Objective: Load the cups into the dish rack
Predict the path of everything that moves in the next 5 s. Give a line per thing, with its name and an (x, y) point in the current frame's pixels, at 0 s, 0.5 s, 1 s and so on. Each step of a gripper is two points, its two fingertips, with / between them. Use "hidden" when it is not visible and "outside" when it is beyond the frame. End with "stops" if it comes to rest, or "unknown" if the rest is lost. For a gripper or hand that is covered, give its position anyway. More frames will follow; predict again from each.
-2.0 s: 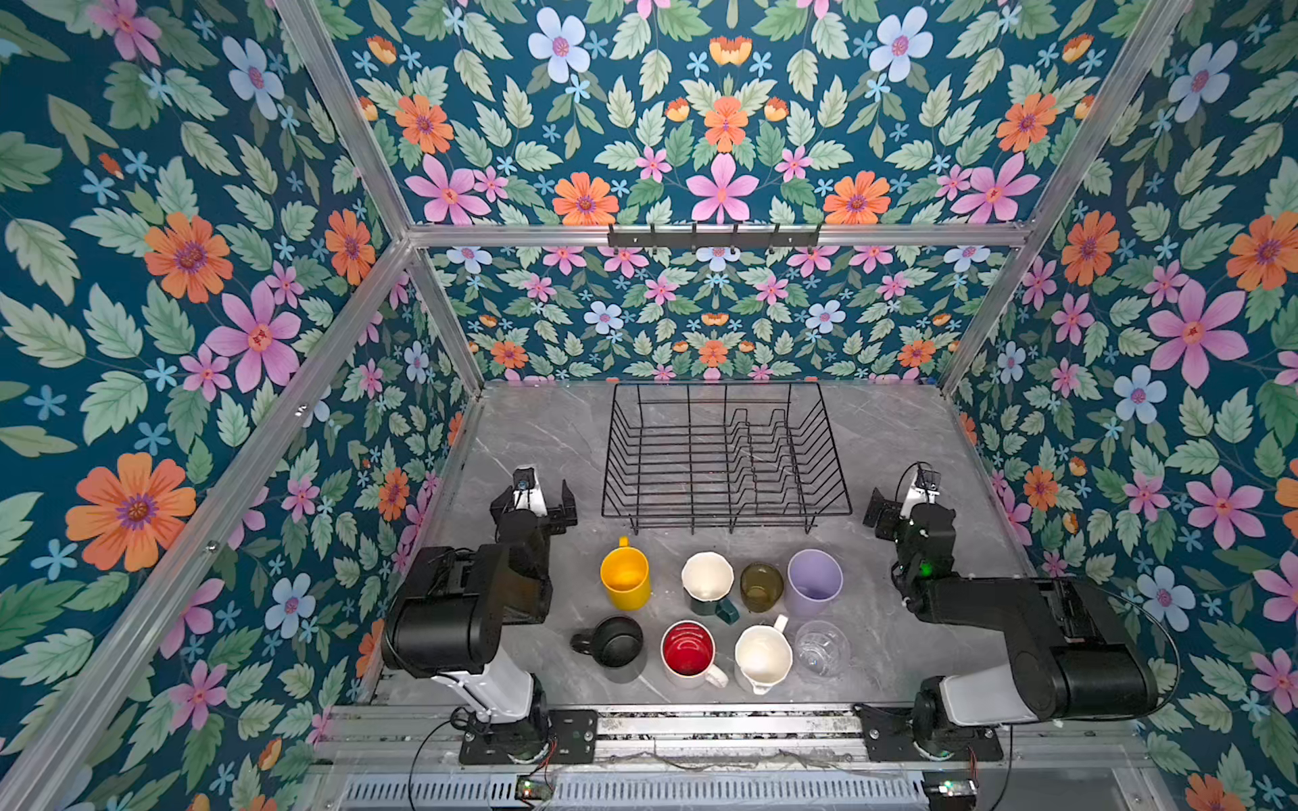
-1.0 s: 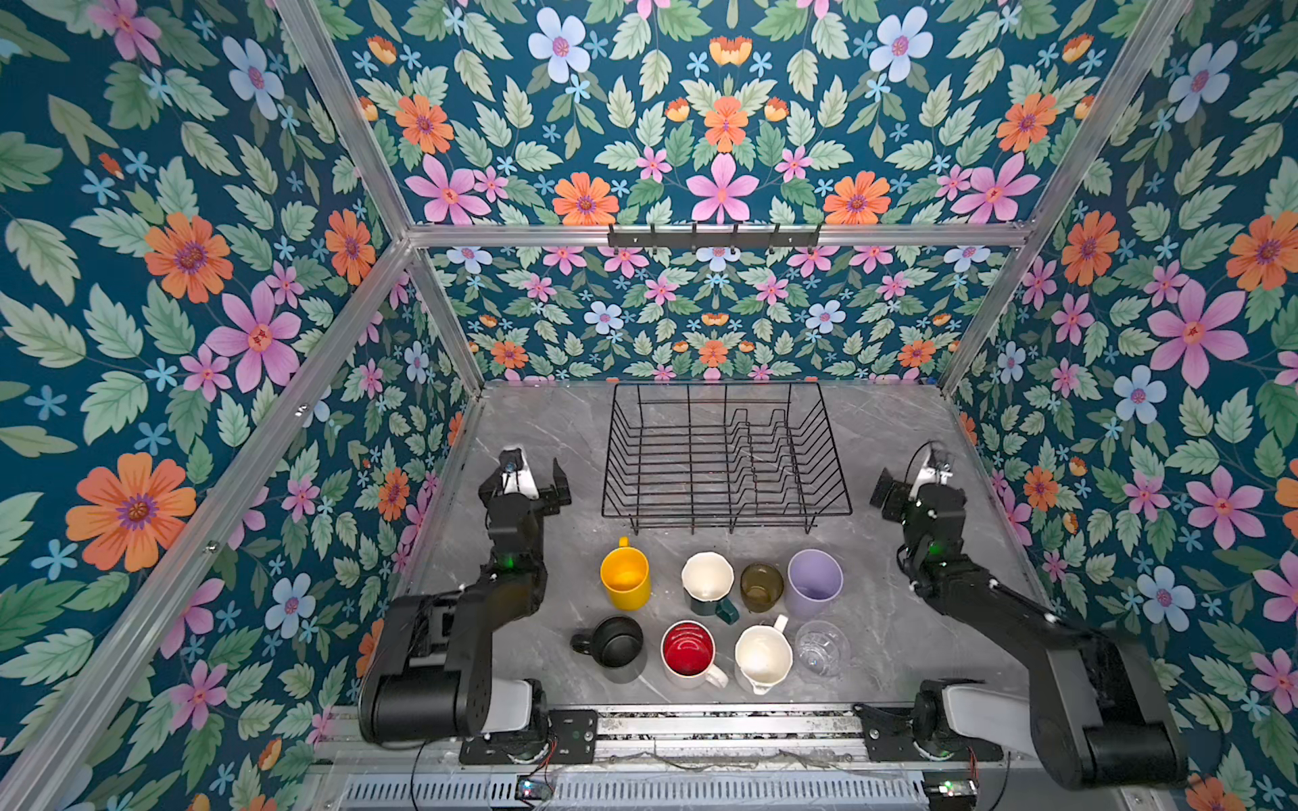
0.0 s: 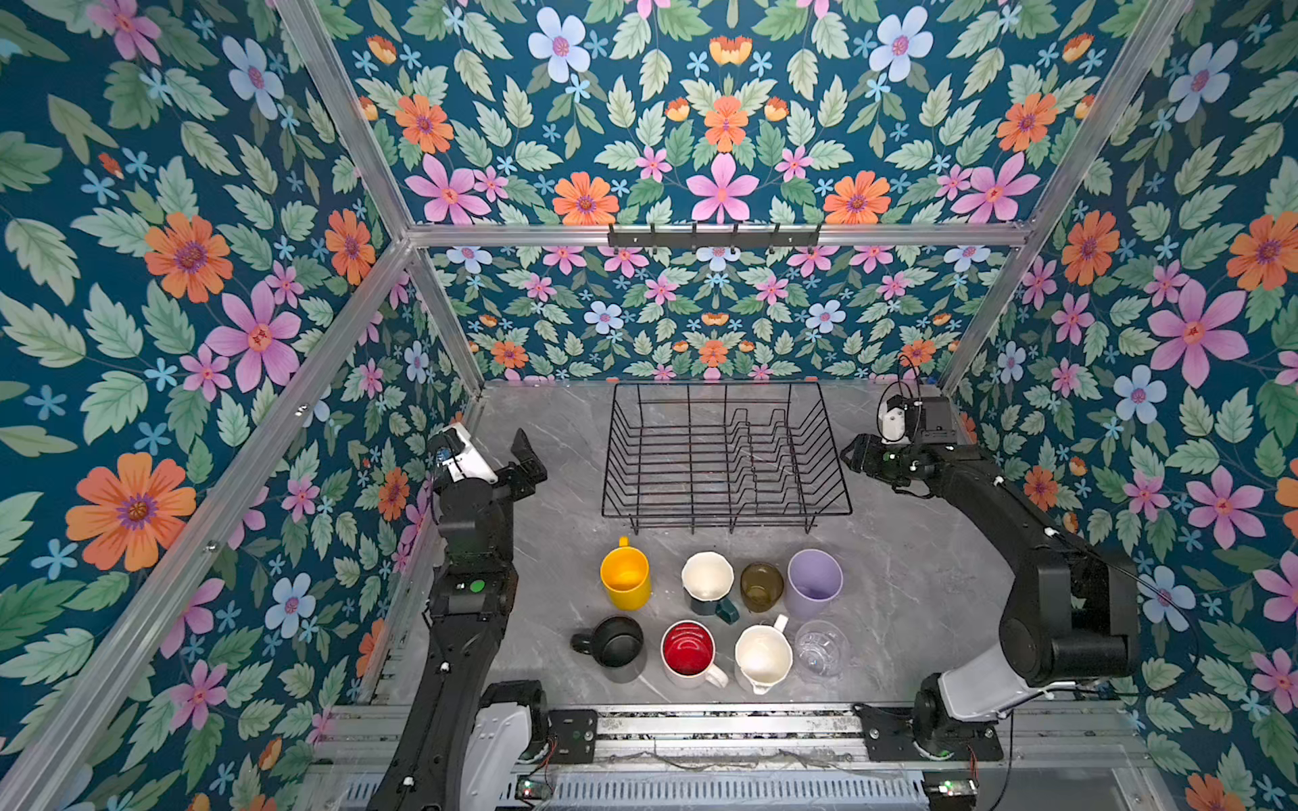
yellow mug: (625, 576) (625, 576) (625, 576) (625, 576) (625, 576) (625, 576) (625, 576) (631, 576) (633, 564) (664, 529) (695, 493)
robot's left gripper: (467, 454)/(521, 432) (474, 459)/(527, 437) (481, 467)/(531, 444) (503, 473)/(549, 454) (562, 513)/(597, 506) (583, 548)/(614, 545) (599, 567)/(624, 566) (610, 577)/(618, 577) (612, 569)/(615, 568) (613, 506)/(617, 506) (662, 482)/(665, 483)
robot's right gripper: (843, 454)/(867, 464) (829, 470)/(840, 474) (837, 485)/(840, 486) (834, 474)/(858, 483) (843, 453)/(881, 466) (844, 454)/(883, 468) (845, 454)/(885, 469) (845, 457)/(884, 471) (845, 457)/(884, 471) (839, 446)/(875, 459) (819, 443)/(837, 448)

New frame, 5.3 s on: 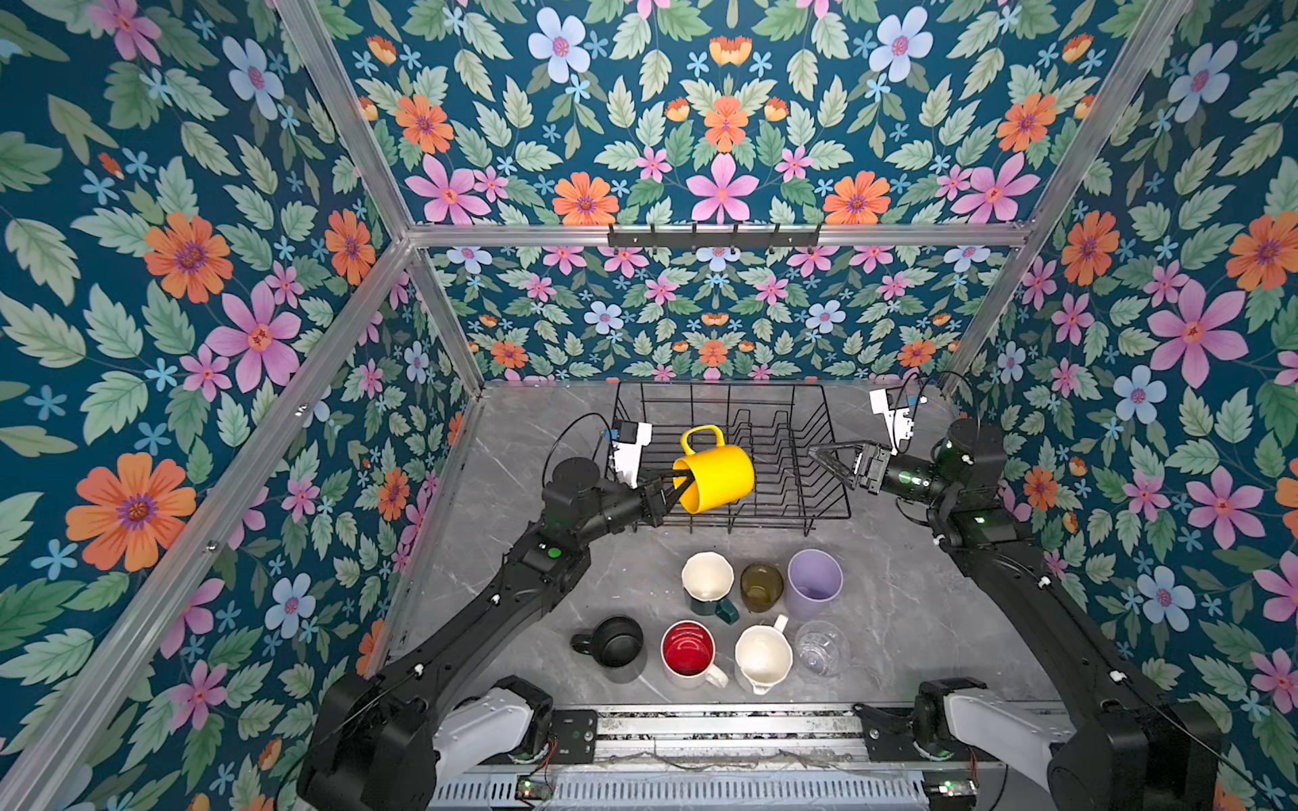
yellow mug: (714, 472) (720, 472) (725, 471) (730, 471) (729, 473) (728, 474) (726, 468) (757, 448) (787, 436) (807, 420) (802, 418)
robot's left gripper: (692, 471)/(694, 472) (719, 463)/(720, 464) (719, 465)/(719, 466) (719, 465)/(719, 466) (718, 468)/(718, 469) (717, 471)/(718, 472) (714, 467)/(718, 472) (690, 459)/(704, 469) (608, 441)/(645, 438) (537, 460)/(590, 445) (516, 472)/(572, 456)
robot's right gripper: (810, 448)/(819, 447) (795, 456)/(796, 441) (767, 467)/(771, 448) (745, 479)/(748, 458) (728, 480)/(732, 461) (726, 484)/(728, 466) (723, 472)/(730, 458) (754, 445)/(770, 439) (777, 432)/(810, 432) (792, 417)/(832, 419) (790, 406)/(831, 409)

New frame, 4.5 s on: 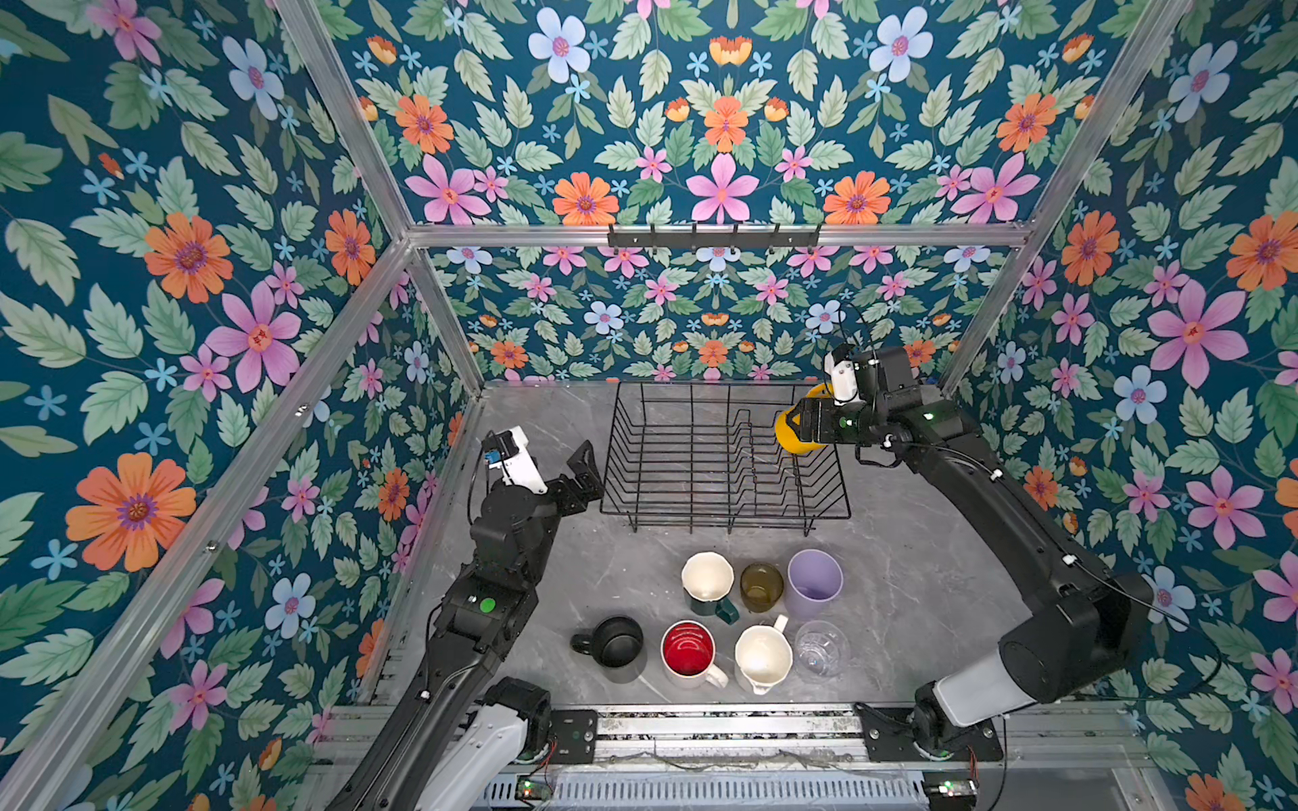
robot's left gripper: (537, 460)/(590, 445) (516, 472)/(572, 456) (501, 481)/(560, 464) (495, 487)/(555, 469) (494, 488)/(554, 471) (492, 490)/(552, 472) (493, 496)/(552, 476) (504, 500)/(561, 483) (564, 517)/(611, 518) (579, 561)/(618, 562) (595, 592)/(629, 598)
robot's right gripper: (792, 417)/(832, 419) (790, 406)/(831, 409) (782, 406)/(821, 408) (778, 414)/(816, 415) (773, 423)/(810, 424) (773, 428)/(809, 428) (769, 425)/(812, 425) (779, 413)/(826, 414) (793, 429)/(841, 433) (798, 441)/(845, 447) (800, 444)/(847, 451)

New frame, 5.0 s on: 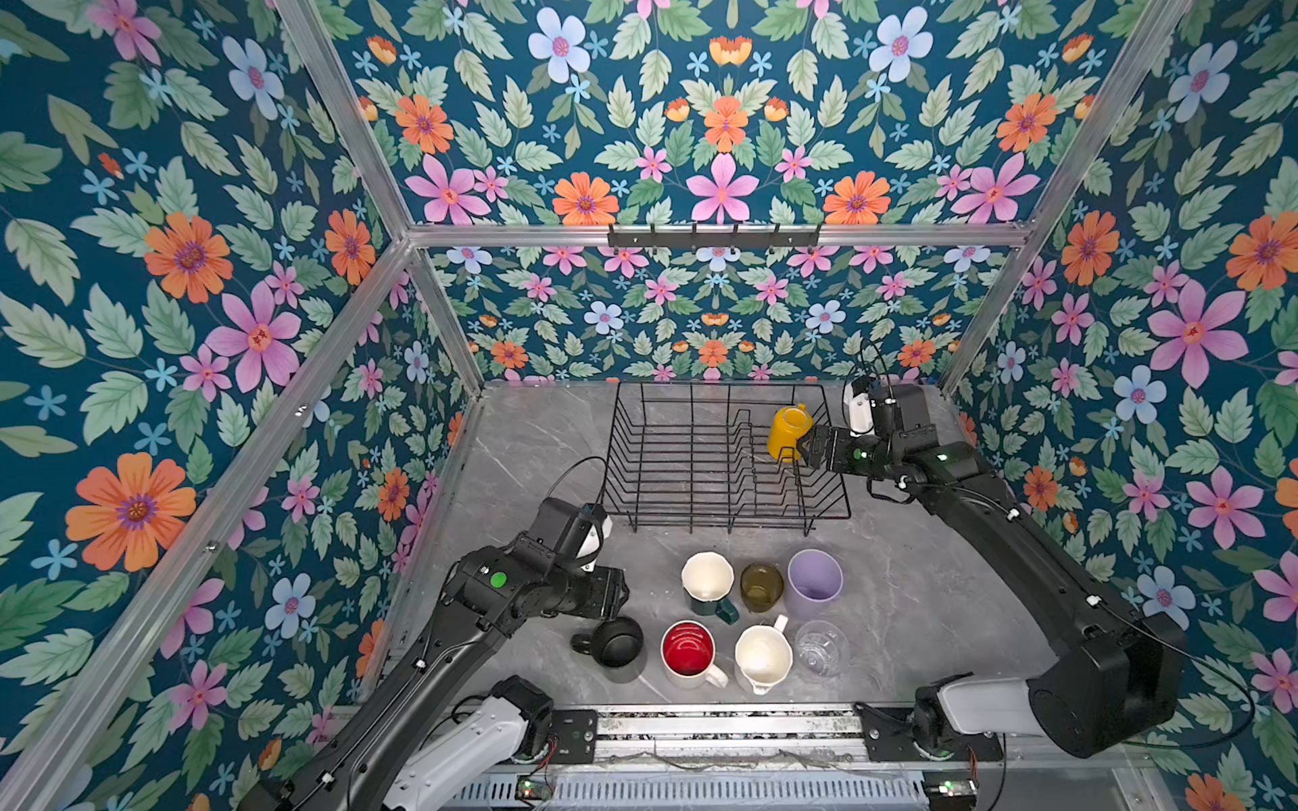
black mug: (614, 647) (614, 647) (614, 647) (614, 647) (618, 644) (624, 639) (620, 605) (622, 533) (653, 481) (694, 481) (707, 488)
robot's left gripper: (595, 592)/(629, 598) (596, 607)/(627, 616) (597, 619)/(624, 628) (595, 625)/(621, 633) (597, 632)/(616, 638) (605, 634)/(609, 635) (600, 612)/(604, 613) (592, 534)/(596, 535) (624, 477)/(627, 477) (668, 481)/(670, 481) (686, 487)/(688, 487)
robot's right gripper: (800, 444)/(847, 451) (810, 449)/(857, 457) (818, 449)/(866, 457) (824, 449)/(873, 456) (826, 451)/(875, 458) (827, 453)/(876, 460) (822, 452)/(870, 459) (800, 446)/(839, 453) (788, 451)/(809, 448) (781, 446)/(792, 422) (759, 463)/(758, 422)

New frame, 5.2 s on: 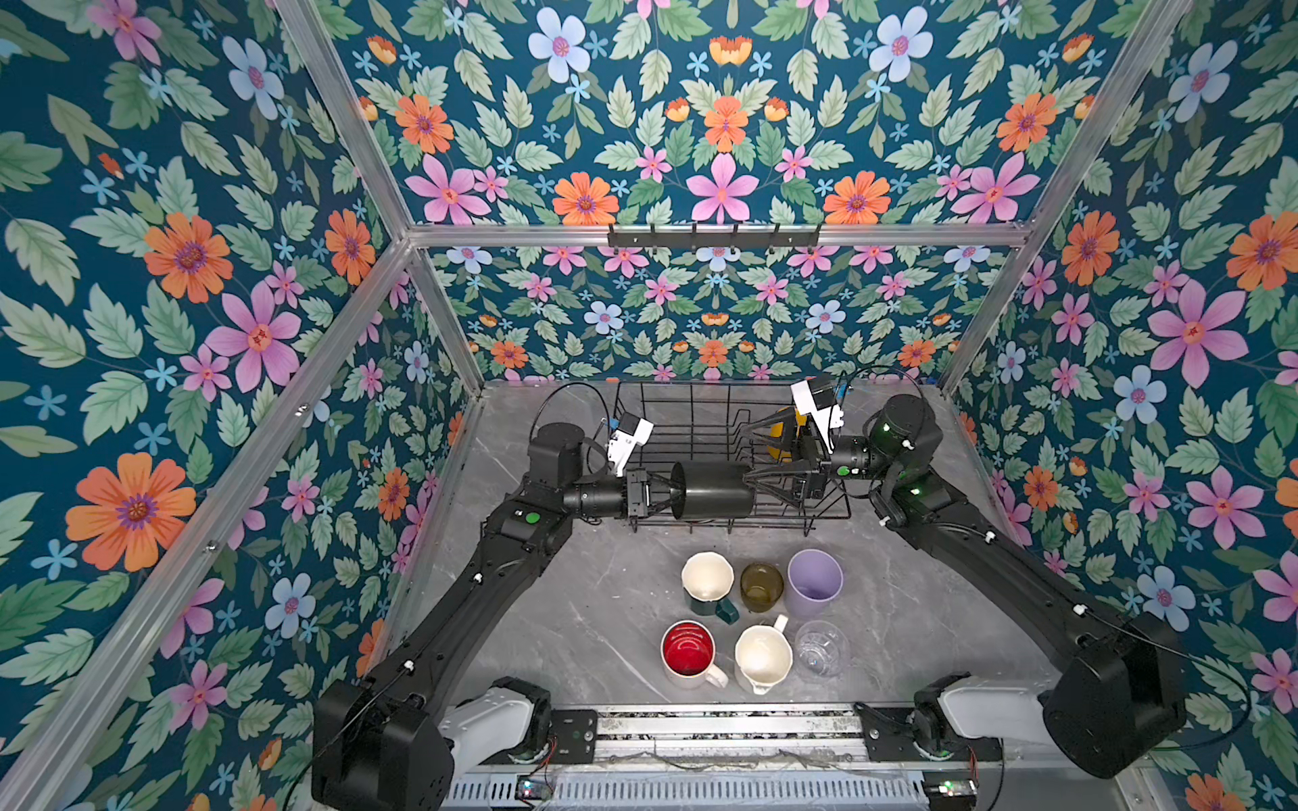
black mug: (712, 491) (712, 493) (714, 495) (714, 495) (714, 495) (714, 495) (712, 491) (710, 488) (715, 479) (732, 460) (749, 439)
robot's left gripper: (689, 491)/(690, 491) (691, 495)/(692, 495) (692, 497)/(692, 497) (692, 497)/(693, 497) (692, 497)/(692, 497) (692, 498)/(692, 498) (691, 497)/(692, 496) (692, 496)/(692, 495) (691, 496)/(694, 494) (673, 491)/(685, 488) (599, 461)/(636, 459)
robot's right gripper: (746, 474)/(743, 431) (724, 491)/(716, 449) (711, 507)/(699, 464) (707, 512)/(694, 470) (707, 519)/(693, 477) (707, 519)/(693, 477) (702, 513)/(692, 479) (700, 510)/(691, 477) (700, 500)/(695, 470) (735, 465)/(743, 441) (755, 440)/(787, 429)

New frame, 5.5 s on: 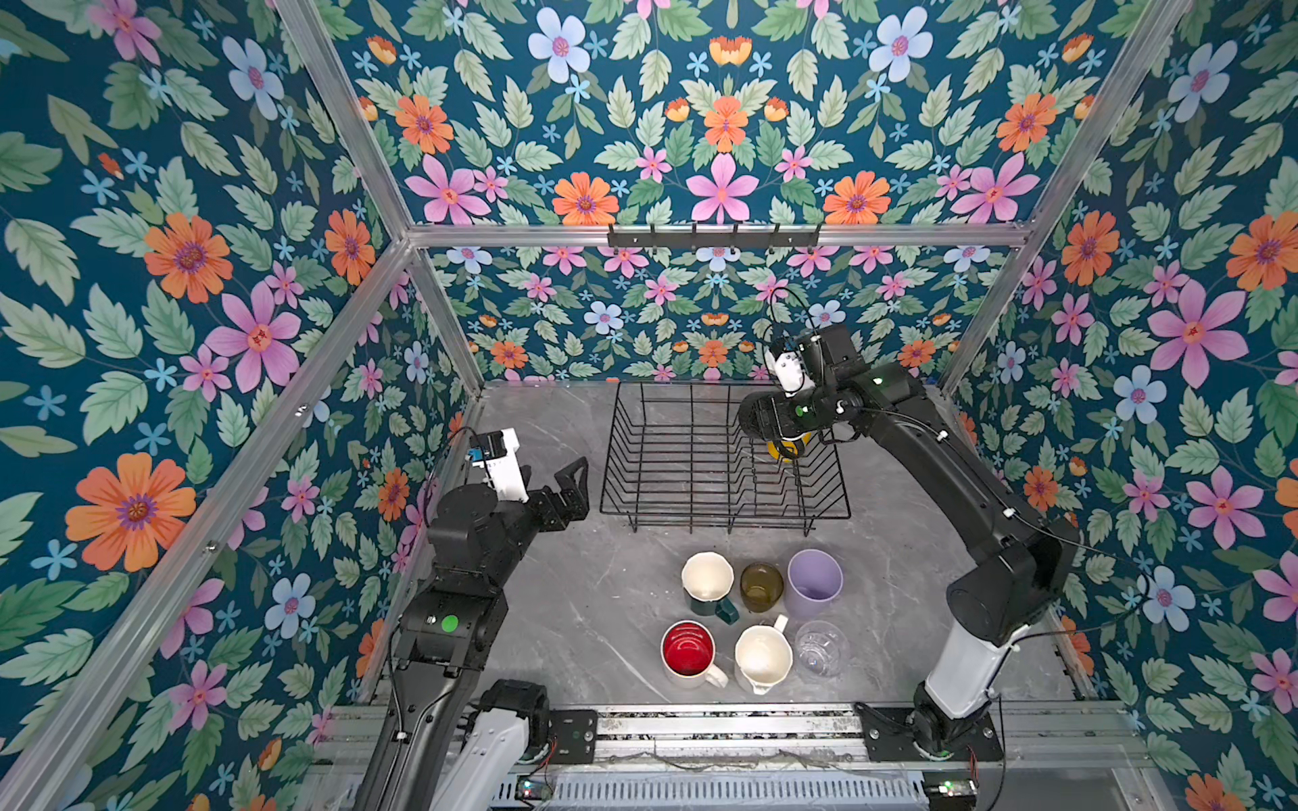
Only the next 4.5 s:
black mug: (767, 418) (756, 414) (752, 422) (751, 429) (750, 434) stops
robot's left gripper: (534, 468)/(588, 462) (520, 479)/(577, 472) (517, 483)/(575, 476) (518, 485)/(575, 478) (520, 486)/(577, 479) (523, 487)/(579, 479) (523, 491)/(579, 482) (523, 492)/(578, 483) (522, 494)/(578, 486) (527, 481)/(582, 474)
robot's right gripper: (750, 422)/(788, 414) (741, 420)/(778, 410) (741, 430)/(776, 418) (739, 439)/(773, 426) (737, 446)/(770, 434) (735, 449)/(768, 437) (735, 449)/(768, 437) (733, 446)/(769, 433) (739, 423)/(779, 413) (728, 396)/(770, 391)

